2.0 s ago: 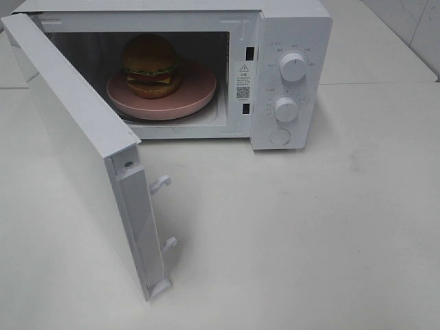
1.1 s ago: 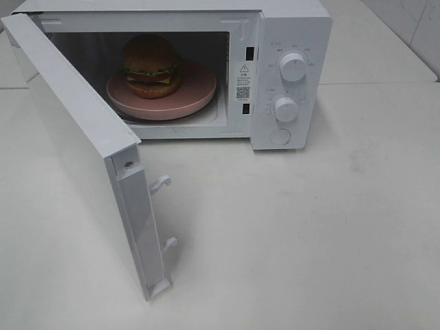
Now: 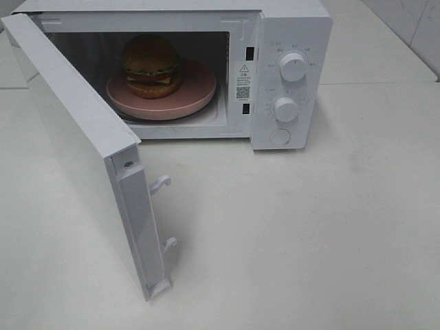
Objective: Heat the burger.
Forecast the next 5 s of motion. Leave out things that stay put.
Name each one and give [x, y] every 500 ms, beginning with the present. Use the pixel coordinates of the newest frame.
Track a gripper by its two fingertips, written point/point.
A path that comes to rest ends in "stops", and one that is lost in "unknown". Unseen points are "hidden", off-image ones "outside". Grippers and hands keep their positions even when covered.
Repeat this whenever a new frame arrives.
white microwave door: [91, 148] [91, 148] [91, 148] [91, 148] [91, 148] [91, 148] [91, 148] [106, 134] [125, 116] [139, 96] [141, 85]
left gripper: outside outside outside outside outside outside [2, 124]/[7, 126] [43, 118]/[48, 119] [94, 109]/[100, 110] [138, 88]/[144, 90] [175, 71]/[181, 73]

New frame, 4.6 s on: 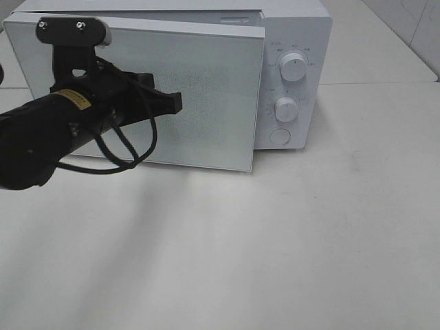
white microwave door: [140, 91] [141, 85] stops
left gripper: [145, 80]/[151, 82] [182, 73]/[188, 74] [206, 76]/[211, 77] [219, 89]/[225, 90] [229, 123]/[234, 124] [214, 190]/[220, 190] [141, 201]/[146, 200] [53, 196]/[58, 196] [0, 197]/[3, 196] outside outside

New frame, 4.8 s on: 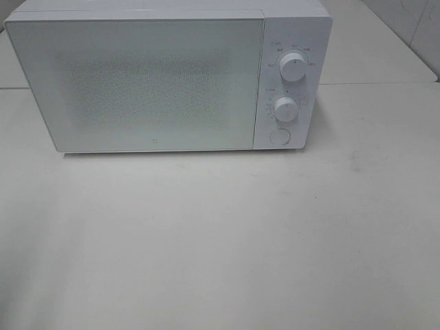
right gripper: outside outside outside outside outside outside outside outside outside [412, 120]/[435, 120] [377, 125]/[423, 125]

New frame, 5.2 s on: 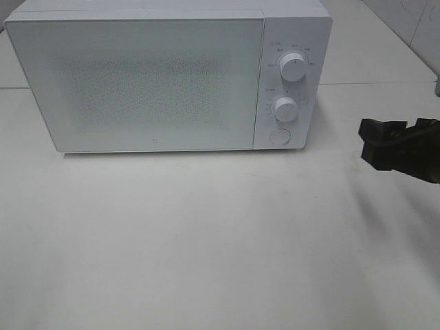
right gripper: [362, 127]/[419, 126] [328, 127]/[385, 126] [294, 127]/[350, 126] [272, 120]/[327, 120] [264, 110]/[315, 109] [259, 108]/[309, 108] [262, 111]/[306, 109] [273, 110]/[298, 109] [274, 108]/[298, 112] [280, 101]/[291, 119] [287, 97]/[284, 122]

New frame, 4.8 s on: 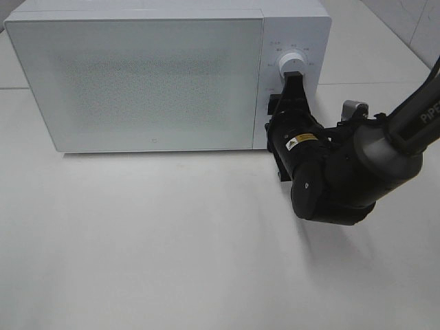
right gripper: [287, 98]/[284, 122] [286, 96]/[283, 123] [286, 95]/[282, 125] [285, 90]/[281, 126] [282, 87]/[291, 134] [268, 140]/[302, 162] [282, 191]/[335, 202] [318, 233]/[382, 247] [364, 274]/[430, 291] outside outside

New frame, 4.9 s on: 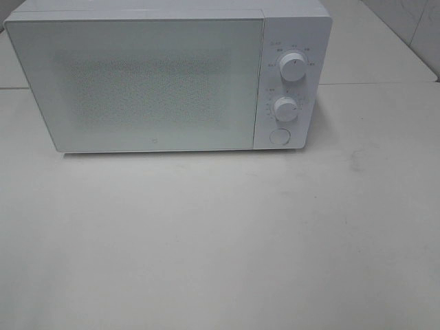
right gripper: outside outside outside outside outside [433, 85]/[439, 88] [420, 100]/[439, 102] [376, 101]/[422, 101] [332, 117]/[386, 116] [296, 135]/[351, 134] [281, 144]/[324, 147]

